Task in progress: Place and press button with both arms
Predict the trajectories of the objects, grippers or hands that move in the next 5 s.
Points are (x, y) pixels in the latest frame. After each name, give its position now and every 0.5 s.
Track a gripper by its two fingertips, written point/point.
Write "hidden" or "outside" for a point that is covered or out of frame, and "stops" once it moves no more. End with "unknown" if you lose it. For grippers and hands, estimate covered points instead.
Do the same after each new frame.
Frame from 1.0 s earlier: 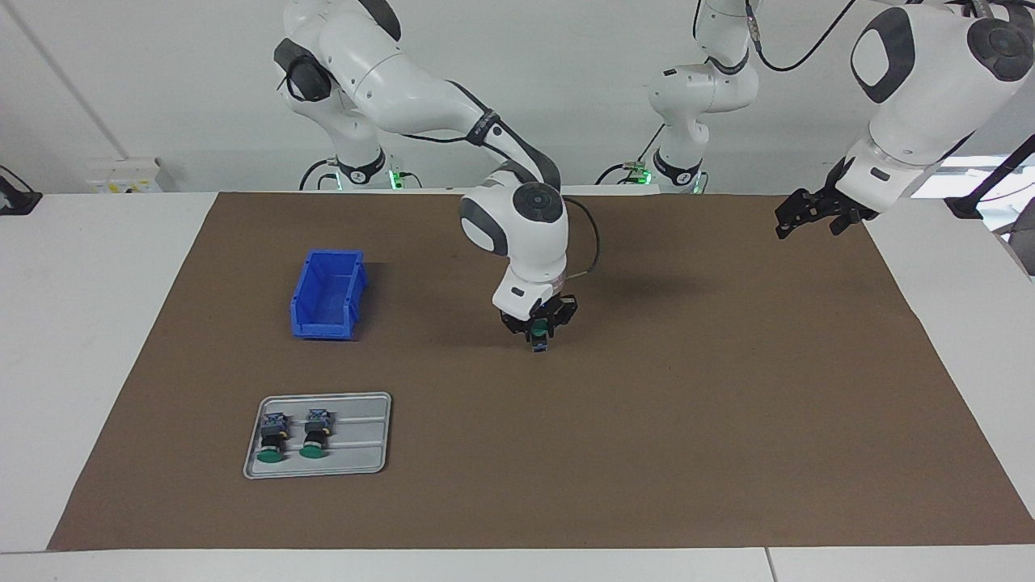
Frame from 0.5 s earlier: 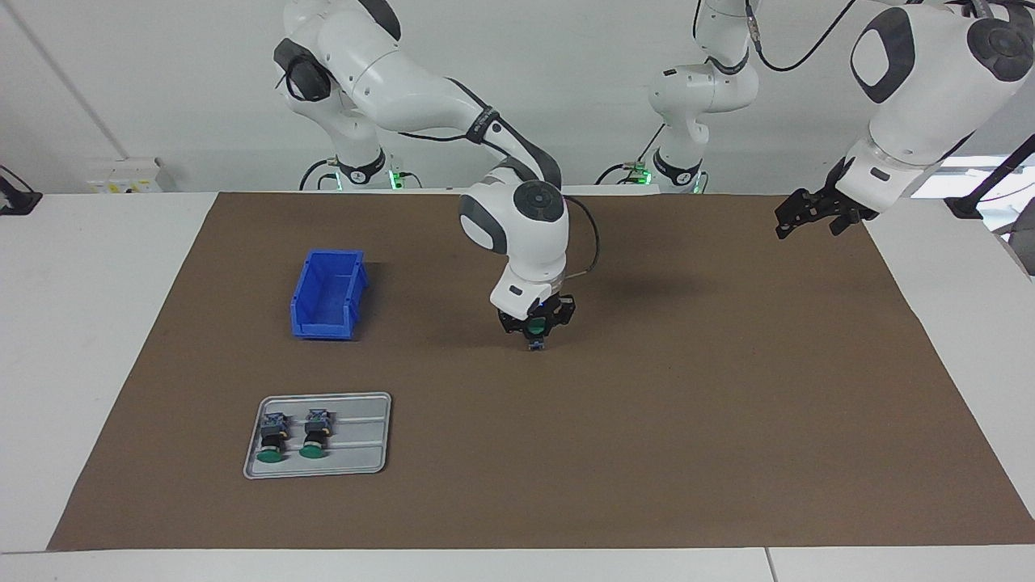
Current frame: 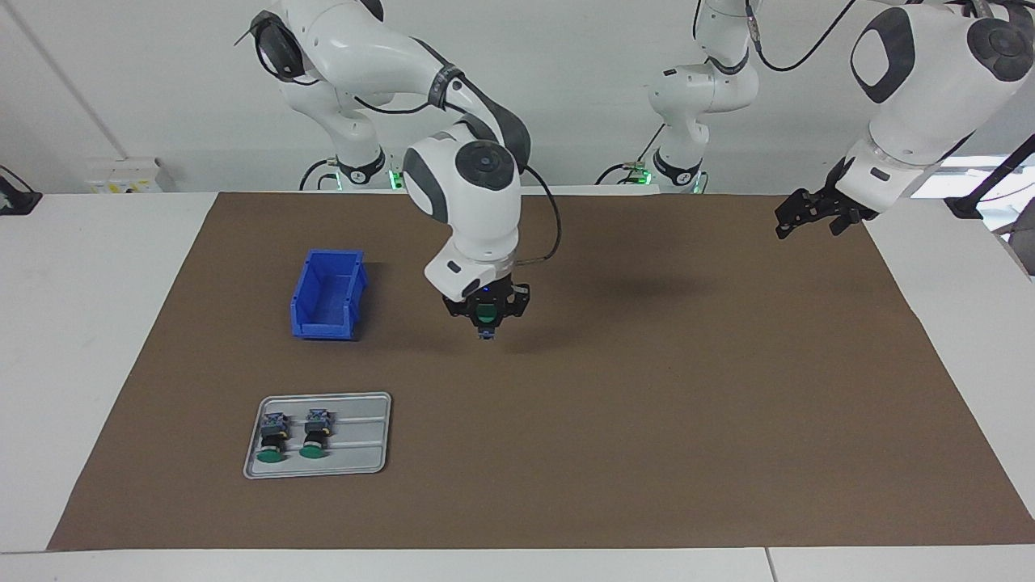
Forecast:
green-capped push button: (487, 323) (415, 299) (357, 260) (337, 248) (322, 244) (317, 250) (311, 256) (316, 275) (319, 284) (322, 290) (325, 296)
robot's right gripper: (476, 325)/(496, 325) (396, 307)/(417, 308) (345, 261)/(367, 261) (315, 231)/(337, 231) (309, 245)/(330, 245) (305, 253)/(325, 252) (302, 258)/(322, 257) (306, 277)/(326, 275) (306, 288)/(325, 286) (313, 295)/(331, 293) (315, 296)/(334, 294)

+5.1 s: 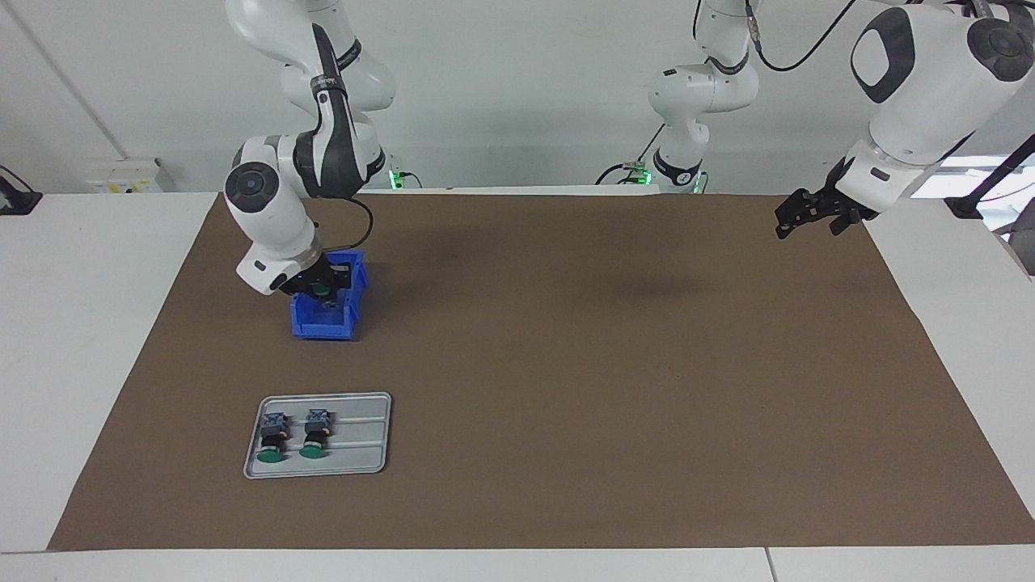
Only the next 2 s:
robot's right gripper: (316, 297)/(334, 295) (311, 298)/(341, 295) (307, 298)/(343, 294) (294, 282)/(334, 279) (268, 265)/(320, 261)

